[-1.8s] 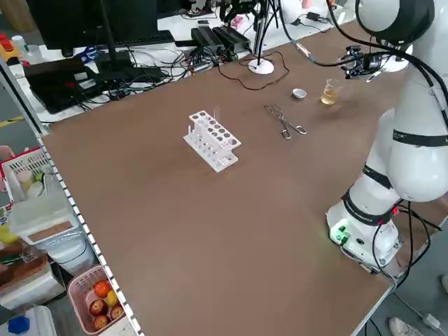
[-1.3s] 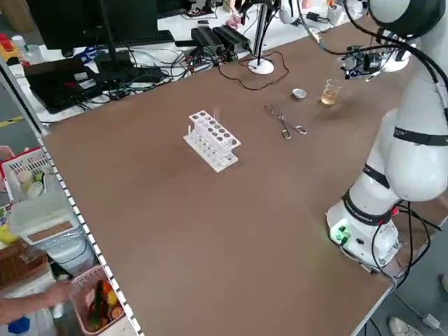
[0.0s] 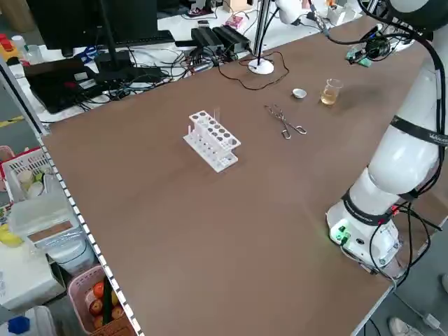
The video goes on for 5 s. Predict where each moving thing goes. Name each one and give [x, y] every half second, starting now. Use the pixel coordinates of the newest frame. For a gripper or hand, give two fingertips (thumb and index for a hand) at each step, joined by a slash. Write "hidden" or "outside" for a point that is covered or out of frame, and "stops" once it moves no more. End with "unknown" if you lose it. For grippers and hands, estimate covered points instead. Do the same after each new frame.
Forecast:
small clear glass beaker: [353, 54] [369, 53] [385, 53] [399, 53] [399, 56] [400, 58] [398, 62] [395, 65] stops
yellow-green apple: [10, 234] [24, 250] [38, 266] [53, 281] [72, 293] [91, 304] stops
black robot gripper: [349, 52]/[353, 62] [364, 52]/[370, 59] [380, 52]/[388, 57] [393, 53]/[402, 56] [393, 55]/[403, 60] [393, 57]/[404, 63] [391, 61]/[402, 66] [388, 64]/[399, 69] stops
human hand on the right: outside outside outside [50, 275]/[62, 280] [67, 279]/[77, 285] [84, 284]/[92, 290] [69, 294]/[79, 298] [55, 304]/[67, 307] outside outside outside

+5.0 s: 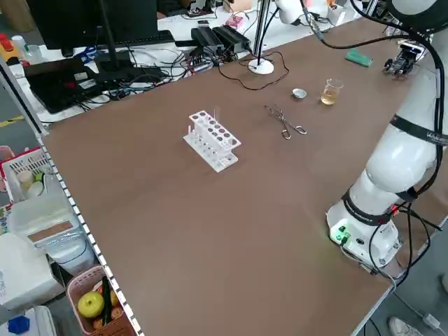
black robot gripper: [386, 66]/[398, 72] [386, 66]/[398, 72] [385, 67]/[398, 73] [384, 67]/[398, 74] [382, 68]/[399, 75] [382, 66]/[400, 72] [383, 63]/[402, 70] [384, 61]/[403, 68] [385, 59]/[404, 66] [386, 50]/[405, 57] [387, 40]/[405, 47]

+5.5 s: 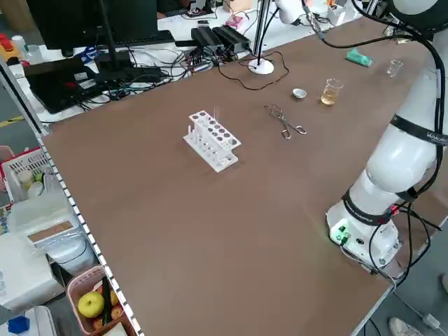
translucent plastic box: [43, 218] [43, 218] [43, 218] hidden hidden hidden [1, 218] [15, 219] [32, 220] [46, 221] [46, 221]

